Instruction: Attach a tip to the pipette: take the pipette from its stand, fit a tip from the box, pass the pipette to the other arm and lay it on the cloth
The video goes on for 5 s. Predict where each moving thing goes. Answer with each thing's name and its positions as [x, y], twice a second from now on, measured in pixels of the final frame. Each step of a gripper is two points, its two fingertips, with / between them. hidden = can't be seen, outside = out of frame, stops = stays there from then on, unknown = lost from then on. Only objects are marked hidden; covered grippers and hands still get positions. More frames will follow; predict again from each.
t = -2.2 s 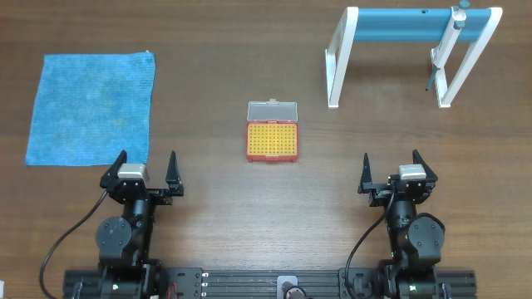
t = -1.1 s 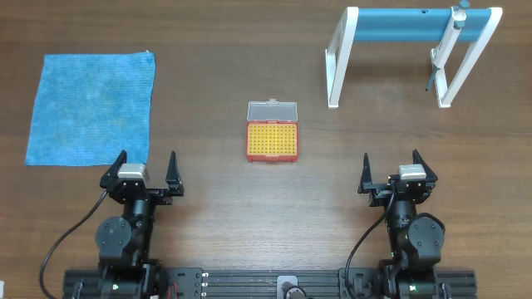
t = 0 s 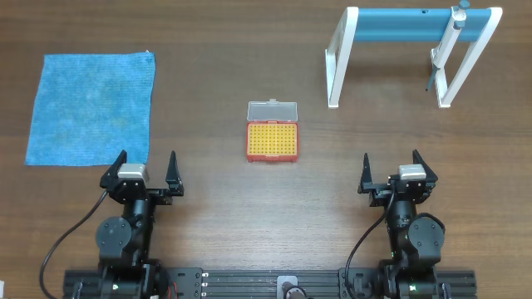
robot's right gripper: [368, 154]/[413, 152] [369, 152]/[414, 150] [374, 104]/[422, 102] [435, 84]/[490, 81] [440, 77]/[484, 71] [435, 61]/[478, 53] [431, 53]/[474, 49] [433, 50]/[476, 49] [436, 46]/[476, 45] [440, 45]/[469, 45] [443, 45]/[464, 45]

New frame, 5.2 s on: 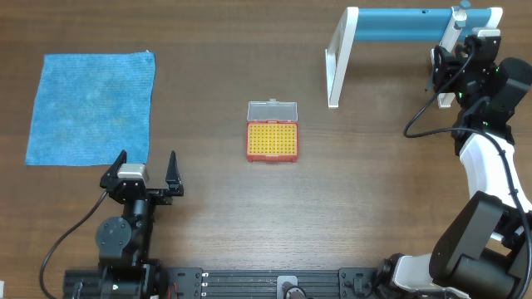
white and blue pipette: [449, 40] [451, 39] [451, 39] [457, 35] [455, 25] [380, 37] [291, 80] [256, 86] [263, 96] [271, 103] [271, 106]
robot's right gripper: [444, 45]/[463, 45] [448, 45]/[459, 45] [451, 45]/[456, 45] [455, 41]/[459, 41] [466, 25]/[470, 24] [363, 44]/[366, 41] [279, 94]/[280, 92] [253, 94]/[255, 93] [269, 109]/[271, 107] [275, 114]/[277, 113] [275, 115]/[276, 114]

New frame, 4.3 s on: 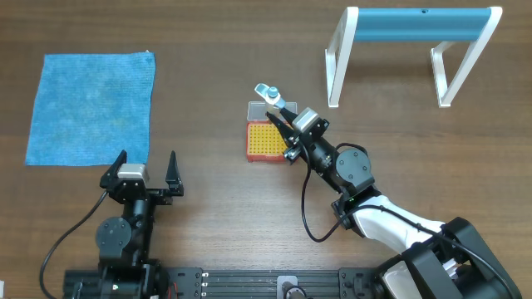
white and blue pipette: [272, 102] [271, 105] [270, 107] [270, 107] [269, 107] [269, 108] [269, 108] [269, 107] [272, 103] [262, 93] [236, 67]
yellow pipette tip: [270, 138] [270, 138] [270, 138] [270, 138] [270, 138] [270, 138] [270, 138] [269, 137] [269, 133] [263, 125] [241, 105]
robot's right gripper: [274, 109]/[275, 108] [276, 115]/[277, 114] [273, 116]/[275, 115] [273, 115]/[274, 114] [272, 117]/[273, 116] [272, 118]/[273, 116] [272, 117]/[273, 115] [272, 116]/[273, 114] [273, 111]/[275, 110] [264, 103]/[265, 102] [238, 62]/[239, 61]

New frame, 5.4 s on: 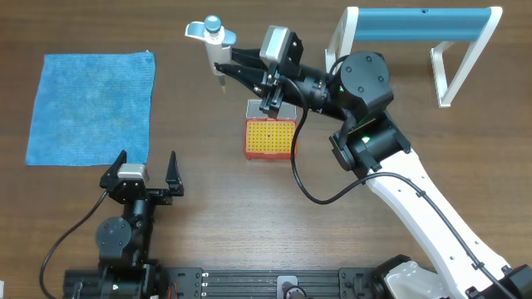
white and blue pipette: [216, 47] [218, 59] [221, 72] [221, 91] [222, 100] [225, 99] [229, 95] [232, 92] [234, 88] [235, 85] [227, 80]
yellow pipette tip: [224, 88] [225, 109] [227, 130] [232, 155] [237, 169] [239, 170] [241, 168] [242, 166] [242, 164] [242, 162] [239, 159]
robot's left gripper: [122, 152]/[166, 152] [122, 152]/[166, 152] [119, 139]/[159, 147] [142, 142]/[149, 162] [157, 123]/[174, 154] [231, 50]/[231, 80] [250, 62]/[244, 97] [243, 64]/[239, 88] [242, 70]/[240, 80] [241, 70]/[240, 78] [230, 62]/[229, 69]
robot's right gripper: [221, 58]/[222, 56] [230, 61]/[231, 59] [226, 82]/[226, 80] [226, 110]/[226, 109] [227, 115]/[227, 114] [230, 111]/[230, 109] [230, 111]/[230, 109] [239, 101]/[240, 99] [240, 97]/[240, 96] [239, 97]/[240, 96] [249, 91]/[258, 64]

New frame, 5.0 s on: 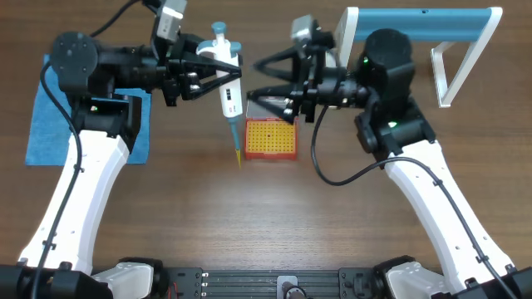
white and blue pipette: [227, 80] [199, 61] [190, 62] [165, 91] [127, 96] [107, 97] [97, 100] [96, 92] [106, 88] [110, 90] [112, 95]
yellow pipette tip: [239, 159] [229, 136] [230, 145] [194, 172] [137, 177] [108, 167] [96, 160] [97, 151] [107, 144] [111, 143] [112, 146]
robot's left gripper: [230, 62]/[229, 69] [198, 41]/[199, 50] [179, 35]/[182, 35] [153, 67]/[160, 65] [117, 76]/[125, 74] [104, 85]/[112, 84] [87, 96]/[95, 94] [89, 80]/[97, 79] [100, 67]/[108, 67] [106, 76]/[113, 76] [104, 80]/[111, 79]
robot's right gripper: [249, 91]/[258, 64] [320, 63]/[346, 51] [399, 71]/[452, 62] [423, 161]/[477, 163] [407, 153]/[453, 158] [392, 144]/[431, 149] [386, 151]/[423, 156] stops

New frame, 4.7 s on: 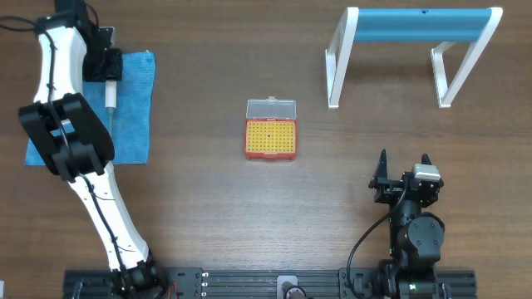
white and blue pipette: [111, 93] [112, 96] [112, 96] [112, 96] [112, 96] [117, 96] stops
robot's left gripper: [103, 77]/[111, 76] [105, 80]/[112, 80] [105, 80]/[112, 79] [104, 79]/[111, 78] [105, 80]/[112, 80] [99, 81]/[117, 79] [101, 86]/[136, 83] [70, 39]/[114, 37] outside/[43, 41] outside/[45, 108] [71, 107]/[133, 110]

